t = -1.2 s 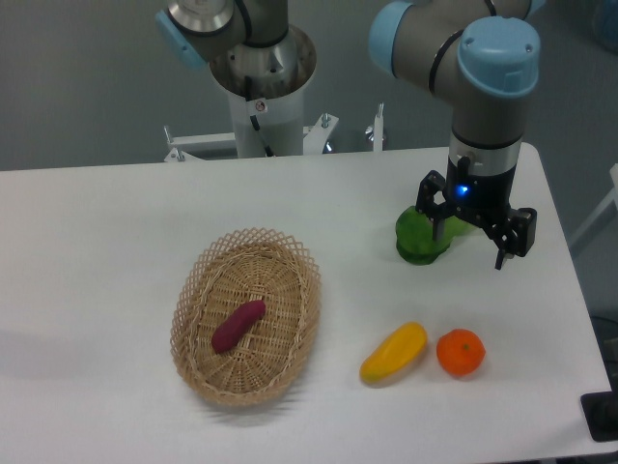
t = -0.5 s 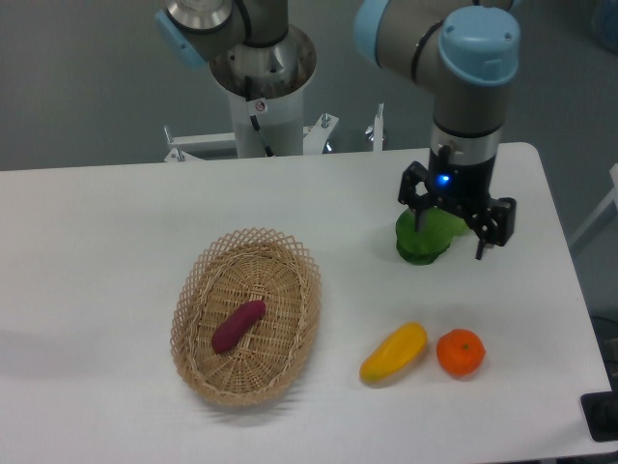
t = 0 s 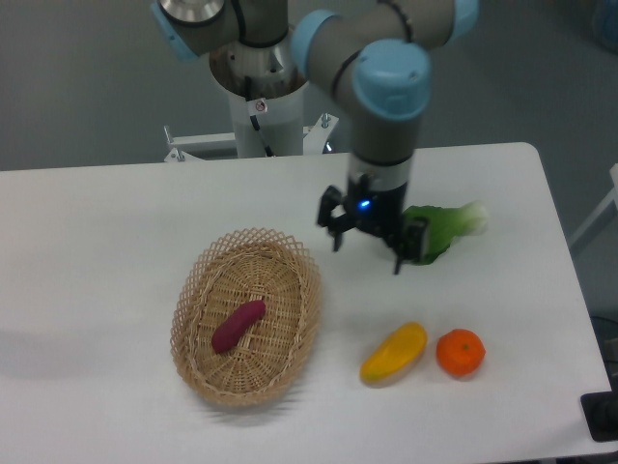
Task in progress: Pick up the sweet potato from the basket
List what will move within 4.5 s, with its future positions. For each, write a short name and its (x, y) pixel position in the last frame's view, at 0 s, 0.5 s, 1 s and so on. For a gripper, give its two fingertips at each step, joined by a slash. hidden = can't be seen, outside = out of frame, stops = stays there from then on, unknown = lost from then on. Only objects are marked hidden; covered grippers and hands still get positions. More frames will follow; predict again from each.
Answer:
purple sweet potato: (238, 326) (238, 326) (238, 326) (238, 326) (238, 326) (238, 326) (240, 329) (289, 334) (381, 317) (465, 270)
gripper: (395, 267)/(339, 246) (296, 307)/(244, 289) (253, 330)/(208, 307) (259, 334)/(217, 310) (255, 332)/(215, 307) (245, 329)/(230, 320) (244, 331)/(233, 324) (293, 335)/(280, 329) (392, 315)/(378, 308) (478, 268)/(462, 261)

